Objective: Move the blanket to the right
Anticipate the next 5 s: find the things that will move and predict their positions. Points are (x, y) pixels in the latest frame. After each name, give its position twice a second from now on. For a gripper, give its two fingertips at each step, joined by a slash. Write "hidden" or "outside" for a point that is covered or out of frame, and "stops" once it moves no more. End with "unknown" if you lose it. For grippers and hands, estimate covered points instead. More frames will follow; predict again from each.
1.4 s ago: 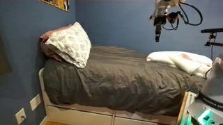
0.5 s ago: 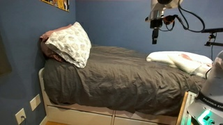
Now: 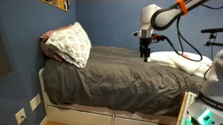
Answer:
gripper: (142, 57)/(145, 61) (134, 62)/(139, 68) (131, 58)/(136, 65) (131, 56)/(133, 64) (132, 62)/(133, 70) (132, 62)/(133, 70) (131, 69)/(130, 76) (128, 73)/(127, 79) (127, 76)/(126, 78) (126, 77)/(126, 77) (126, 70)/(126, 70)

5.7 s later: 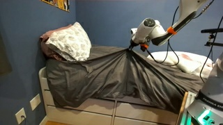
dark gray blanket: (121, 77) (121, 76) (122, 75) (123, 73) (125, 71) (126, 69) (128, 69) (127, 73) (125, 76) stops
white patterned pillow: (71, 43) (71, 42) (72, 42) (73, 41) (74, 40) (77, 39) (82, 39) (82, 41) (81, 43) stops
pink pillow: (58, 43) (58, 43) (58, 42) (59, 42) (60, 41) (62, 41) (66, 40) stops
gripper: (128, 50)/(128, 50) (130, 45)/(129, 45) (128, 45)/(128, 45) (129, 40)/(129, 40) (132, 36)/(132, 37) (135, 36)/(135, 36) (139, 38)/(138, 38) (146, 37)/(144, 38) (148, 34)/(143, 37) (139, 45)/(134, 49) (137, 47)/(133, 51)

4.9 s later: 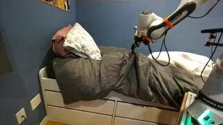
dark gray blanket: (125, 77) (125, 77) (125, 77) (125, 77) (125, 77) (125, 77) (125, 77) (125, 77) (125, 76) (126, 74) (129, 70)
gripper: (137, 47)/(133, 51) (134, 52)/(130, 57) (125, 70)/(125, 78) (123, 76)/(124, 84) (121, 74)/(123, 82) (108, 80)/(114, 88) (100, 81)/(107, 88) (99, 81)/(103, 84) (101, 81)/(101, 81) (98, 59)/(99, 59) (109, 38)/(109, 39)

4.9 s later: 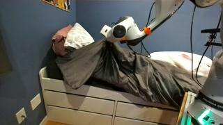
dark gray blanket: (128, 70) (131, 69) (133, 69) (133, 68) (136, 68) (139, 68) (141, 68) (139, 69) (139, 71) stops
white patterned pillow: (79, 39) (83, 38) (85, 37) (86, 37) (90, 36) (95, 35) (99, 35) (96, 36) stops
pink pillow: (65, 41) (69, 40) (71, 39) (71, 39) (75, 39) (79, 38) (82, 38) (80, 40) stops
gripper: (107, 40)/(107, 41) (120, 34)/(120, 34) (125, 33)/(125, 34) (123, 34)/(123, 34) (130, 33)/(130, 34) (137, 35)/(136, 35) (141, 35)/(141, 36) (134, 32)/(131, 36) (126, 39)/(123, 47) (121, 45)/(119, 52) (118, 49)/(116, 55)

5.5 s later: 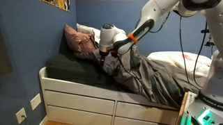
dark gray blanket: (139, 71) (139, 71) (139, 71) (139, 71) (140, 70) (141, 70) (143, 70) (144, 69) (144, 69) (145, 69) (146, 69)
white patterned pillow: (95, 37) (95, 37) (95, 37) (96, 37) (96, 37) (100, 36) (104, 35) (109, 38) hidden hidden hidden
pink pillow: (80, 40) (80, 40) (80, 40) (80, 40) (81, 40) (84, 39) (87, 39) (87, 39) (87, 39) (89, 40) (91, 44)
gripper: (103, 59)/(102, 66) (95, 55)/(93, 62) (96, 55)/(95, 58) (102, 55)/(101, 55) (112, 42)/(111, 43) (121, 38)/(121, 38) (130, 37)/(130, 37) (131, 37)/(131, 37) (130, 36)/(130, 36) (136, 36)/(136, 36) (141, 36)/(141, 36)

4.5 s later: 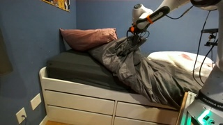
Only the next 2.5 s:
pink pillow: (89, 39) (90, 44) (90, 47) stops
gripper: (136, 36)/(135, 36) (141, 36)/(141, 36) (147, 36)/(146, 36) (155, 32)/(151, 31) (141, 34)/(134, 33) (141, 31)/(132, 30)

